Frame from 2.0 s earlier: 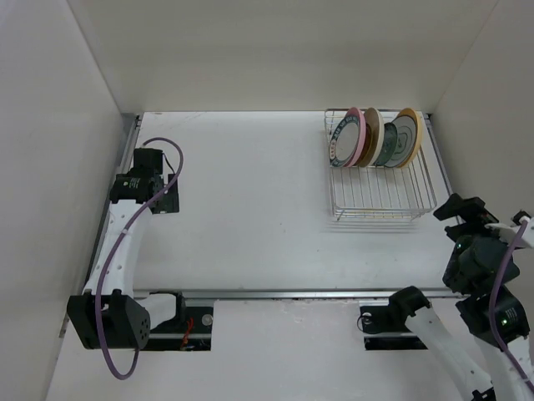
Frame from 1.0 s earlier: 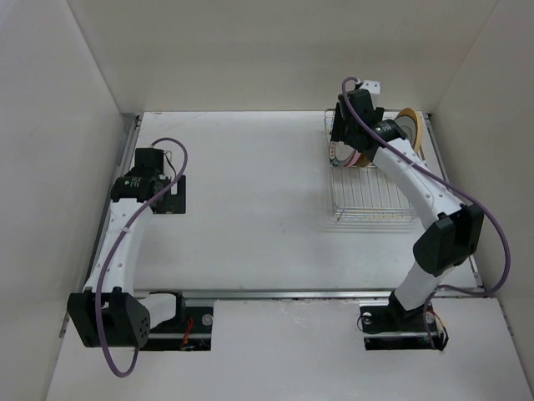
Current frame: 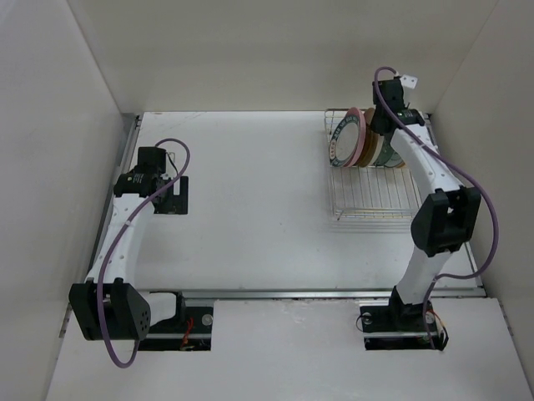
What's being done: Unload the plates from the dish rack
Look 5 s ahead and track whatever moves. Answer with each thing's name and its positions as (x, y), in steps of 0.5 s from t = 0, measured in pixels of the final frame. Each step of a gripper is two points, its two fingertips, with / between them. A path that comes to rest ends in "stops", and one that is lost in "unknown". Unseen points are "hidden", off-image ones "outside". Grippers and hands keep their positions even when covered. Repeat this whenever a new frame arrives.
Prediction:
cream plate: (372, 138) (372, 138) (377, 135) (347, 144) (292, 173) (237, 202) (219, 207) (216, 199) stops
small brown and yellow patterned plate: (362, 144) (362, 144) (361, 142) (360, 142) (360, 142) (360, 142) (360, 142) hidden (360, 142) (360, 142) (375, 128)
robot's left gripper: (145, 211)/(180, 211) (145, 211)/(180, 212) (146, 212)/(180, 212) (154, 212)/(188, 214) (175, 212)/(205, 217) (194, 205)/(205, 205) (195, 208)/(199, 208) (194, 199)/(197, 199) (181, 209)/(199, 202) (165, 207)/(187, 202) (160, 219)/(183, 215)
robot's right gripper: (383, 125)/(391, 128) (377, 125)/(389, 129) (392, 132)/(394, 132) (423, 91)/(425, 92) (273, 166)/(274, 166) (241, 195)/(242, 195) (241, 196)/(252, 192) (291, 144)/(316, 143) (373, 127)/(392, 134) (374, 129)/(386, 134) (372, 142)/(372, 142)

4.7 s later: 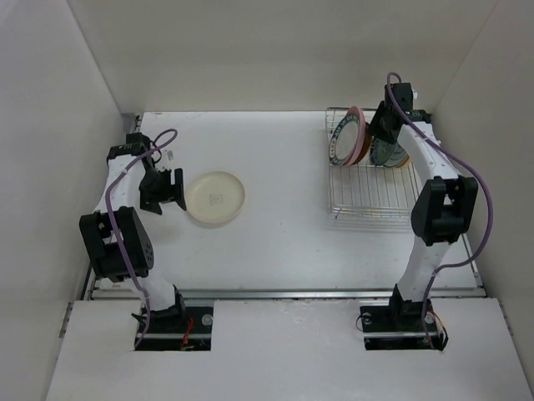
small brown and yellow patterned plate: (360, 142) (384, 120) (407, 99) (323, 144) (276, 213) stops
robot's left gripper: (163, 212)/(185, 208) (161, 220)/(184, 217) (162, 223)/(185, 220) stops
robot's right gripper: (372, 133)/(381, 138) (374, 144)/(374, 144) (430, 106)/(430, 106) (321, 142)/(321, 142) (292, 205)/(294, 205) (298, 182)/(317, 178) (377, 97)/(405, 105) (359, 121)/(376, 123) (367, 125)/(378, 127) (370, 109)/(391, 115) (358, 126)/(373, 128)

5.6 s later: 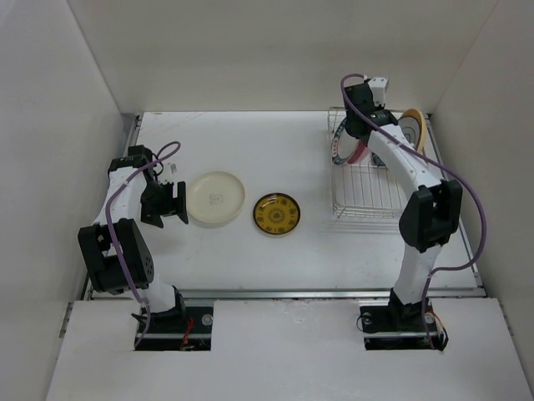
pink plate: (357, 135) (394, 95) (281, 158) (228, 201) (218, 204) (216, 197) (217, 200) stops
white plate with green lettered rim: (346, 139) (345, 140) (345, 140) (345, 140) (345, 140) (345, 140) (345, 140) (345, 140) (345, 140) (355, 128) (338, 130)
robot's left gripper: (164, 226)/(187, 222) (166, 225)/(189, 221) (176, 208)/(202, 210) (181, 207)/(201, 208) (192, 212)/(195, 212) (186, 199)/(189, 198) (180, 211)/(197, 209) (175, 202)/(194, 202) (156, 188)/(183, 188) (158, 193)/(185, 193) (175, 192)/(202, 193)
robot's right gripper: (376, 128)/(378, 128) (415, 103)/(416, 103) (289, 142)/(289, 142) (243, 187)/(243, 187) (240, 194)/(244, 192) (263, 159)/(272, 157) (267, 167)/(276, 164) (314, 132)/(329, 133) (358, 128)/(376, 134) (361, 137)/(361, 137) (382, 98)/(382, 98)

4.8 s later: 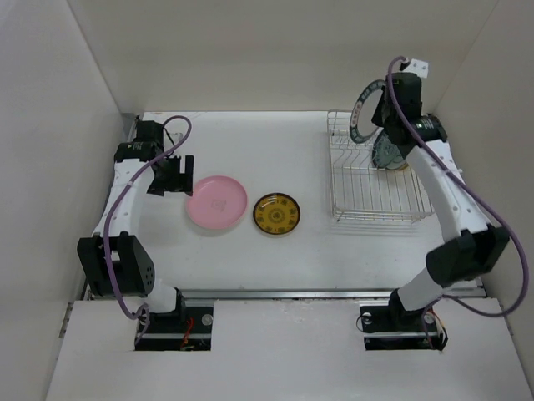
white plate with green lettered rim: (368, 111) (299, 154) (262, 170) (258, 159) (255, 148) (254, 154) stops
small teal patterned plate: (386, 146) (386, 146) (386, 146) (386, 146) (386, 146) (386, 146) (386, 146) (386, 146) (386, 146) (387, 131) (333, 121)
robot's left gripper: (165, 193)/(192, 193) (192, 171)/(218, 173) (222, 175)/(241, 176) (240, 175)/(242, 175) (242, 153)/(243, 152) (240, 162)/(243, 160) (228, 174)/(245, 160) (207, 161)/(232, 152) (185, 172)/(215, 173) (181, 183)/(210, 186) (180, 184)/(210, 188)
robot's right gripper: (383, 112)/(384, 112) (312, 139)/(312, 139) (276, 163)/(276, 163) (274, 164)/(274, 164) (301, 133)/(317, 135) (328, 122)/(347, 126) (365, 129)/(390, 137) (395, 135)/(406, 140) (401, 143)/(402, 143) (416, 121)/(416, 121) (329, 133)/(329, 133)

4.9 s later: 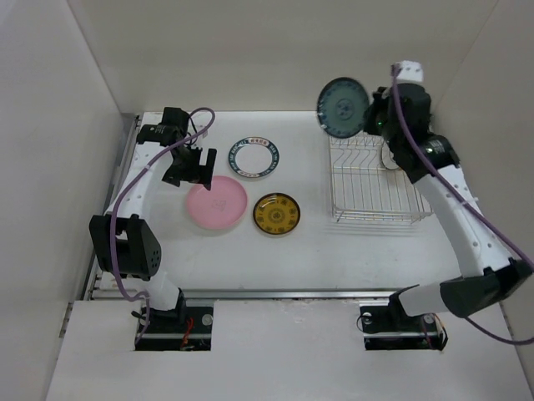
small teal patterned plate: (343, 108) (285, 187) (271, 211) (276, 212) stops
plain yellow-orange plate: hidden (408, 140) (408, 140) (408, 140) (408, 140) (408, 140) (408, 140) (408, 140) (410, 138) (435, 103) (357, 94)
robot's right gripper: (364, 113)/(364, 113) (285, 198)/(285, 198) (288, 200)/(288, 200) (291, 202)/(295, 201) (294, 201)/(305, 198) (386, 111)/(411, 119) (424, 124)/(436, 129) (420, 126)/(430, 130) (427, 132)/(428, 133) (454, 120)/(454, 120) (418, 84)/(418, 84)

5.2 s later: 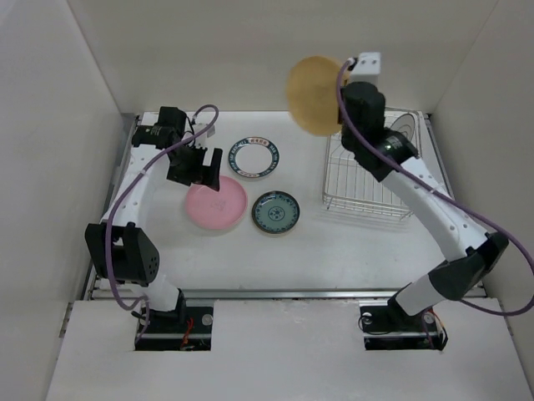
plain yellow-orange plate: (319, 96) (237, 182) (230, 194) (212, 195) (218, 203) stops
white plate with thin dark rings: (399, 140) (399, 140) (399, 140) (399, 140) (399, 140) (399, 140) (398, 139) (396, 128) (390, 87) (264, 123) (256, 146)
wire dish rack: (374, 160) (374, 160) (374, 160) (374, 160) (374, 160) (374, 160) (371, 157) (362, 150) (368, 155) stops
robot's left gripper: (192, 184)/(219, 188) (195, 175)/(220, 179) (204, 191)/(207, 191) (186, 196)/(189, 196) (176, 208)/(198, 210) (172, 196)/(196, 199) (169, 186)/(195, 188) (170, 190)/(196, 192) stops
robot's right gripper: (353, 99)/(353, 99) (265, 170)/(265, 170) (255, 184)/(255, 184) (241, 178)/(251, 174) (251, 164)/(265, 159) (381, 126)/(401, 135) (404, 126)/(419, 135) (411, 137)/(411, 137) (411, 85)/(411, 85) (278, 126)/(278, 126) (266, 137)/(274, 140)

